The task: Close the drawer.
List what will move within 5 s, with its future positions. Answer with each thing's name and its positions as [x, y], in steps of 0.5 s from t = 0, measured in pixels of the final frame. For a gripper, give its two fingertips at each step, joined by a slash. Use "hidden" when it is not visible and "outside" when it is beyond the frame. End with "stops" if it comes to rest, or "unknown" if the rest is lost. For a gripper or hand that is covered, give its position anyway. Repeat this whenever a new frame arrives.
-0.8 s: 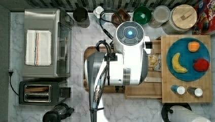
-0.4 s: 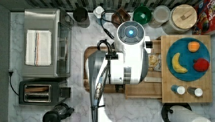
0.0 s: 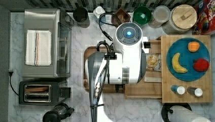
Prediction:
wooden drawer with black handle: [146, 69] [146, 69] [146, 69] [146, 69] [146, 69] [146, 69] [146, 69] [151, 69] [160, 69] [175, 69] [180, 69]
gripper: [126, 59]/[120, 54] [115, 59]/[99, 54] [105, 59]/[90, 60] [103, 60]/[98, 60] [103, 65]/[100, 66] [108, 72]/[105, 72] [114, 73]/[111, 73] [119, 72]/[117, 73] [127, 71]/[125, 71] [145, 70]/[143, 70] [152, 68]/[149, 69]

